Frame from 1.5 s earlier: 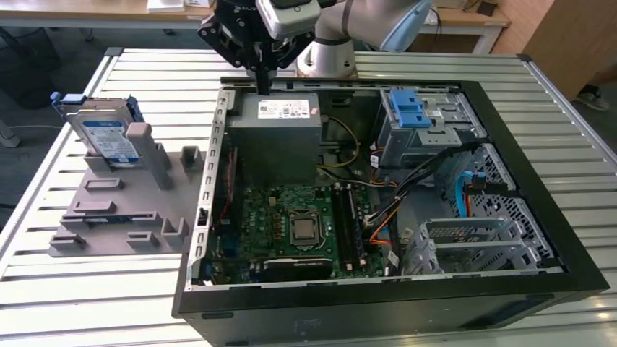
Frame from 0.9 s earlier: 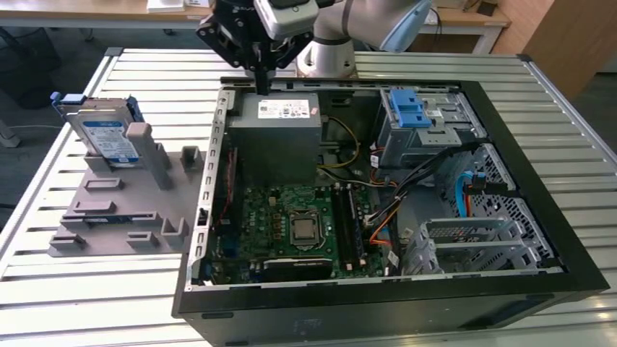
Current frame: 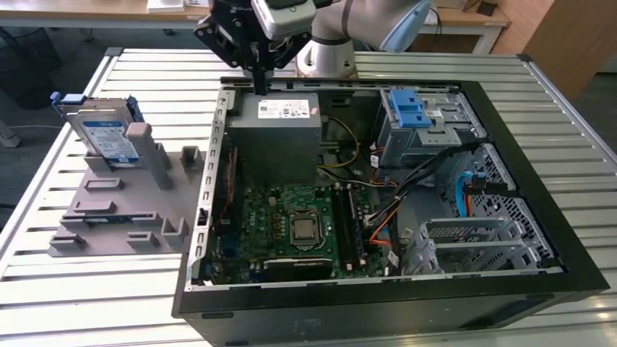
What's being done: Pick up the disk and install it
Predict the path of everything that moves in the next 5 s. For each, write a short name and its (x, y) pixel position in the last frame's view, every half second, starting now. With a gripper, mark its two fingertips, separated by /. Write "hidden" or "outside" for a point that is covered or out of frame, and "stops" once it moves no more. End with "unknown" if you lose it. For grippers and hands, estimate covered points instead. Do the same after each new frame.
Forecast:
gripper: (264, 93)/(264, 93) (263, 93)/(263, 93) (262, 93)/(262, 93) (261, 93)/(260, 93) (260, 93)/(259, 93) (259, 93)/(258, 93) (257, 94)/(256, 94) (255, 94)/(254, 94) stops

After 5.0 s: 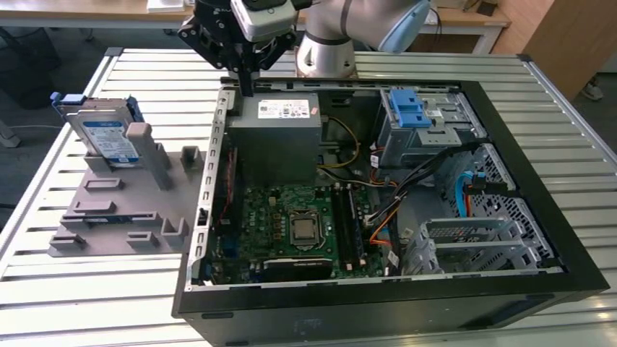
gripper: (251, 94)/(251, 94) (250, 94)/(249, 94) (248, 94)/(248, 94) (247, 94)/(246, 94) (245, 94)/(245, 94) (244, 94)/(243, 94) (242, 95)/(242, 94) (240, 95)/(240, 95) stops

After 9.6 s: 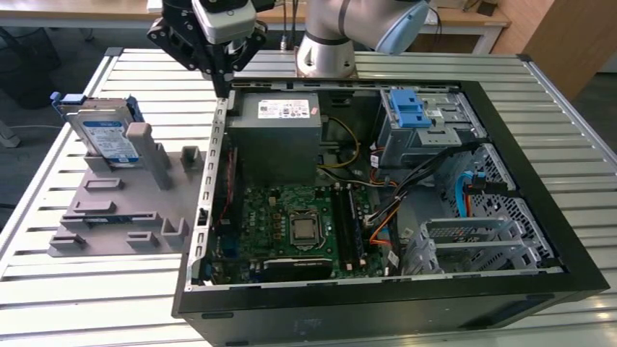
gripper: (227, 96)/(226, 96) (226, 96)/(225, 96) (225, 96)/(224, 96) (224, 96)/(224, 96) (223, 96)/(223, 96) (222, 96)/(222, 96) (221, 96)/(220, 96) (220, 96)/(219, 96) (219, 96)/(218, 96) (217, 96)/(216, 96) (213, 96)/(213, 96)

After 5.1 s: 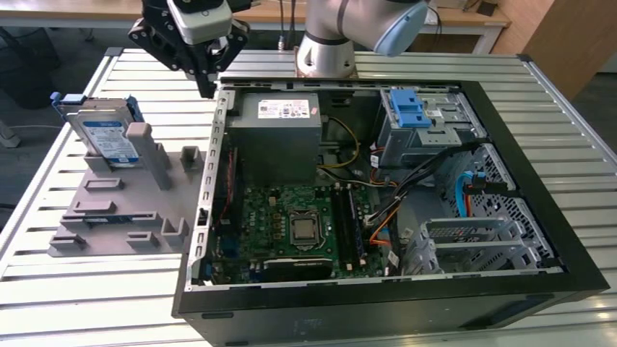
gripper: (212, 96)/(212, 96) (208, 96)/(207, 96) (205, 96)/(204, 96) (202, 96)/(202, 96) (200, 96)/(200, 96) (198, 96)/(197, 96) (195, 97)/(195, 97) (193, 97)/(193, 97) (191, 97)/(190, 97) (188, 97)/(188, 97) (186, 97)/(185, 97)

